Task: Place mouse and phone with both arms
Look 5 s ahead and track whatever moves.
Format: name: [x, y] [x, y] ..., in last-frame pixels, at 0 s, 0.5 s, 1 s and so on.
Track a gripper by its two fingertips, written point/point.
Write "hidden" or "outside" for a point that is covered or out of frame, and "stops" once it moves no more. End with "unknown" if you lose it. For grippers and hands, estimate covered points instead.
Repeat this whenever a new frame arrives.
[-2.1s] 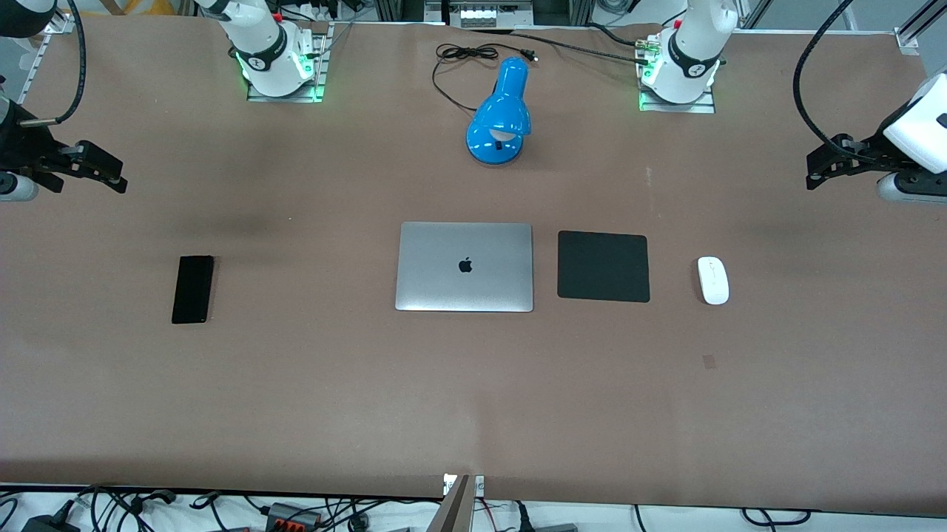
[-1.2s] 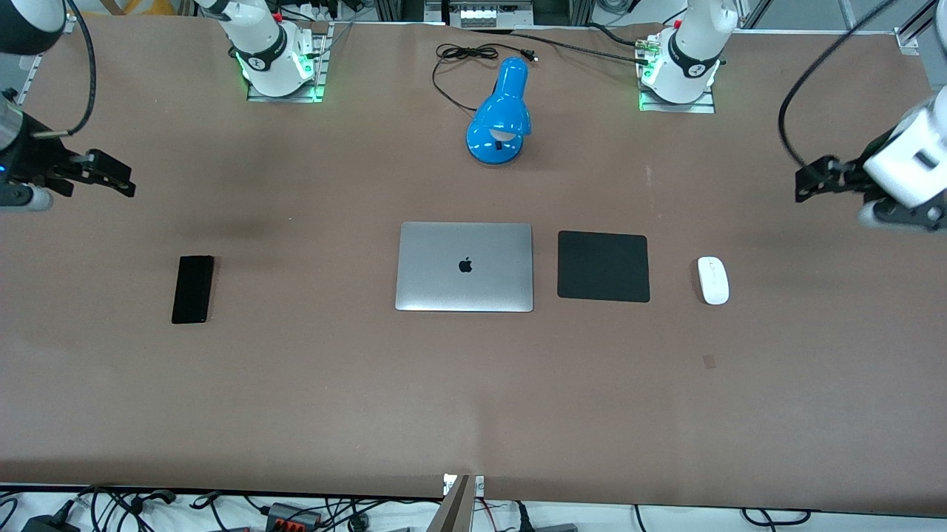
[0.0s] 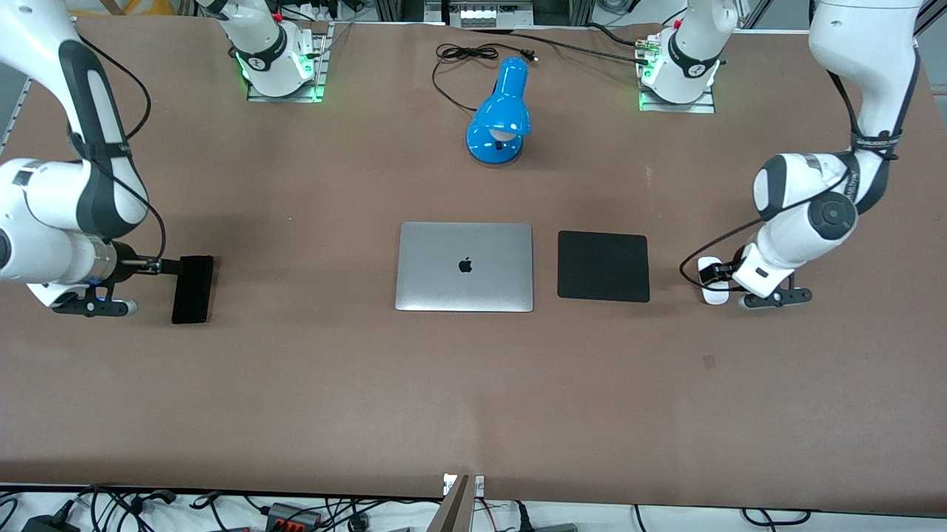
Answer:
black smartphone: [192, 290] [192, 290] [192, 290] [192, 290] [192, 290] [192, 290] [193, 289] [194, 287] [215, 284] [257, 278] [305, 271]
white computer mouse: [713, 279] [713, 280] [712, 280] [699, 279] [659, 272] [627, 268] stops
robot's left gripper: [707, 282]/[746, 278] [699, 280]/[737, 275] [692, 283]/[728, 280] [701, 286]/[725, 284] [648, 276]/[673, 275] [615, 271]/[639, 273] [606, 270]/[633, 271] [610, 277]/[650, 276] [674, 284]/[724, 288] [767, 263]/[826, 272] [818, 236]/[880, 243]
robot's right gripper: [136, 266]/[178, 269] [152, 281]/[191, 284] [164, 293]/[202, 295] [169, 294]/[208, 296] [173, 293]/[210, 295] [175, 292]/[213, 294] [178, 290]/[213, 291] [180, 289]/[210, 290] [189, 285]/[223, 284] [256, 283]/[287, 281] [313, 270]/[345, 270]

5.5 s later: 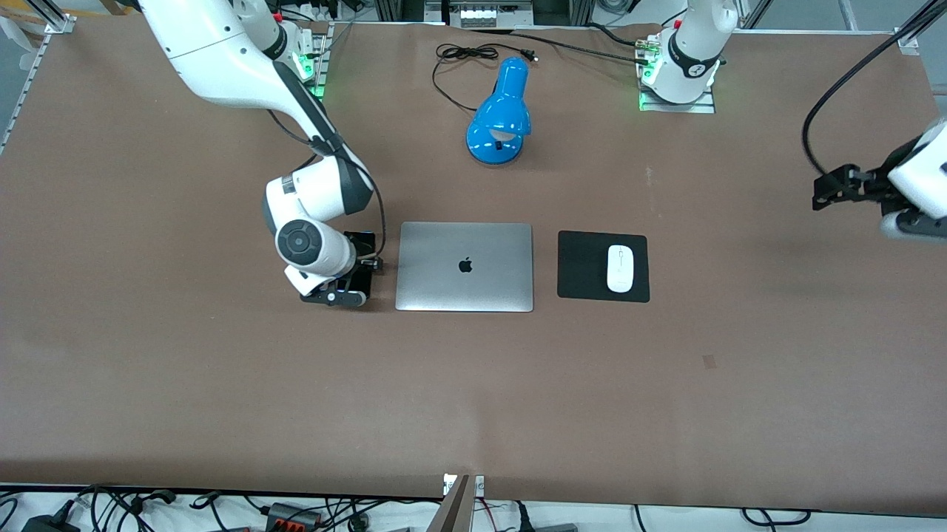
robot's right gripper: [341, 265]/[371, 267] [352, 261]/[383, 263] [345, 269]/[383, 273] [290, 271]/[336, 275] [185, 268]/[238, 269] [56, 255]/[115, 257] [45, 244]/[104, 245] [57, 201]/[115, 202] [66, 194]/[123, 194] stops

